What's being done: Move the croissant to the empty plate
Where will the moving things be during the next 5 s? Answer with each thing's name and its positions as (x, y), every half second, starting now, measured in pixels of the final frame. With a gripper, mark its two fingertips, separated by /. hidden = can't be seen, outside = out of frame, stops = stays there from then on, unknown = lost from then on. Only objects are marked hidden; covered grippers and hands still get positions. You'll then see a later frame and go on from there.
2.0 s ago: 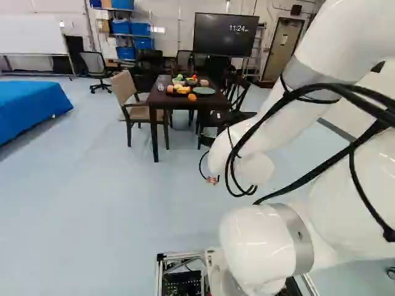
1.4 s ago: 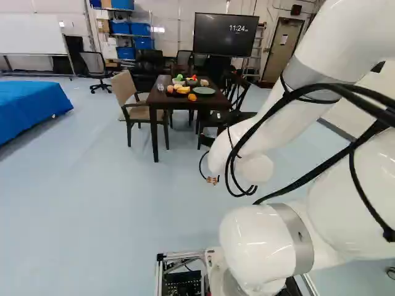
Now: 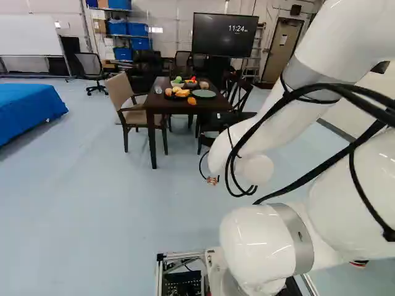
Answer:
golden-brown croissant: (192, 101) (192, 103) (191, 105) (190, 108) (189, 110) (189, 114) (196, 118) (203, 123) (206, 129) (209, 134) (210, 136)

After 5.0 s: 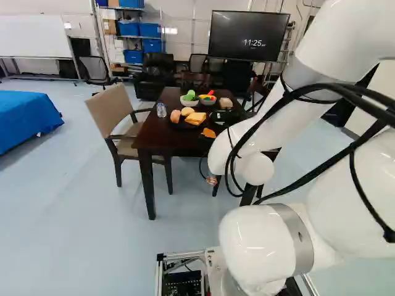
robot's right gripper: (204, 136)/(230, 135) (204, 132)/(231, 132) (204, 122)/(229, 122) (203, 120)/(227, 120) (201, 120)/(225, 120) (200, 120)/(224, 120) (200, 121)/(224, 121) (200, 126)/(224, 126) (200, 129)/(223, 129) stops

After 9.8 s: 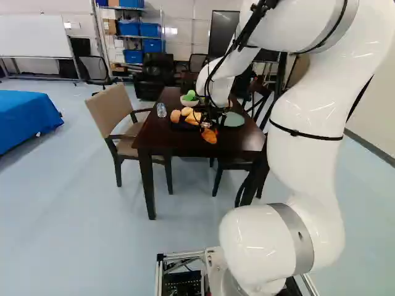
golden-brown croissant: (210, 136) (210, 134) (210, 132) (211, 126) (215, 119) (220, 110) (224, 105) (227, 103) (228, 104) (228, 106) (227, 110)
robot's right gripper: (203, 135)/(216, 135) (203, 135)/(216, 135) (204, 131)/(216, 131) (204, 125)/(217, 125) (208, 117)/(221, 117) (214, 108)/(226, 108) (218, 103)/(230, 104) (222, 100)/(234, 102) (224, 99)/(235, 100) (223, 104)/(234, 105) (222, 109)/(233, 110)

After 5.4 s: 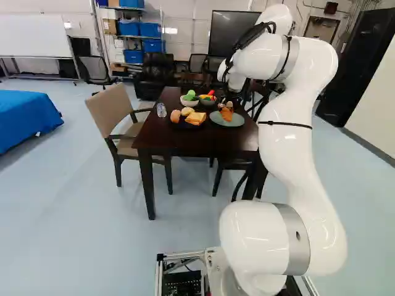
robot's right gripper: (221, 113)/(232, 114) (220, 114)/(232, 115) (217, 112)/(236, 114) (218, 108)/(237, 109) (219, 104)/(240, 106) (220, 104)/(241, 106) (219, 107)/(242, 109) (218, 110)/(242, 112) (216, 114)/(242, 116) (214, 119)/(241, 120) (214, 119)/(241, 121)

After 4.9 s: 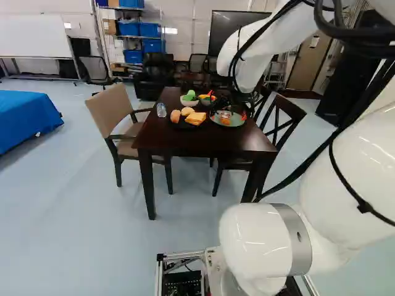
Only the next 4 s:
robot's right gripper: (214, 119)/(241, 121) (213, 120)/(240, 122) (212, 122)/(238, 123) (209, 125)/(235, 126) (207, 129)/(232, 129) (205, 132)/(231, 132) (204, 134)/(230, 134) stops

